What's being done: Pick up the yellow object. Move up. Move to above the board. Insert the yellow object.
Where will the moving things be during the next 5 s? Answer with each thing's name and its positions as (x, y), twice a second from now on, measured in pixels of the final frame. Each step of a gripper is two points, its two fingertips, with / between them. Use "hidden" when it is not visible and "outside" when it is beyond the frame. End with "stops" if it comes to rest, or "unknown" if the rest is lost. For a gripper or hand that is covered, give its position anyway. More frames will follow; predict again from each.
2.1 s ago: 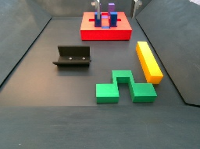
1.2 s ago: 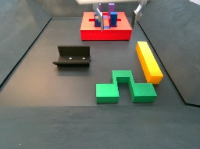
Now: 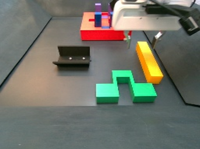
yellow bar: (149, 62) (149, 62) (149, 62) (149, 62) (149, 62) (149, 62) (147, 62) (147, 62) (148, 61) (150, 57) (155, 41)
gripper: (128, 47)/(151, 47) (134, 48)/(157, 48) (136, 54)/(159, 54) (134, 59)/(156, 59) (134, 61)/(156, 60) (133, 60)/(155, 60) (140, 60)/(149, 60) (139, 59)/(149, 59) (139, 59)/(149, 59) (142, 54)/(152, 55) (147, 36)/(159, 36)

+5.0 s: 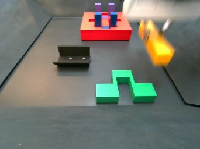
yellow bar: (155, 41) hidden hidden hidden hidden hidden hidden hidden (101, 1) (105, 4) (107, 4)
gripper: (147, 36)/(159, 36) outside outside outside outside outside outside outside outside (99, 2)/(106, 1) (102, 1)/(109, 0)

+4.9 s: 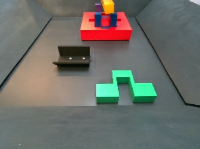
yellow bar: (107, 4) (107, 5) (107, 6) (108, 6) (108, 6) (106, 7) (106, 8) (105, 10) (105, 10) (106, 13) (106, 15)
gripper: (102, 2)/(109, 0) (101, 3)/(109, 1) (102, 4)/(110, 3) (102, 5)/(110, 3) (103, 5)/(110, 3) (101, 5)/(108, 3) (100, 6)/(108, 5) (100, 9)/(108, 8) (100, 9)/(108, 8) (101, 12)/(108, 11) (101, 14)/(108, 14)

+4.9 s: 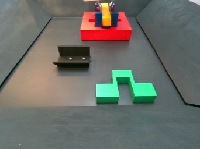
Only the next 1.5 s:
gripper: (101, 13)/(108, 13) (101, 16)/(108, 16) stops

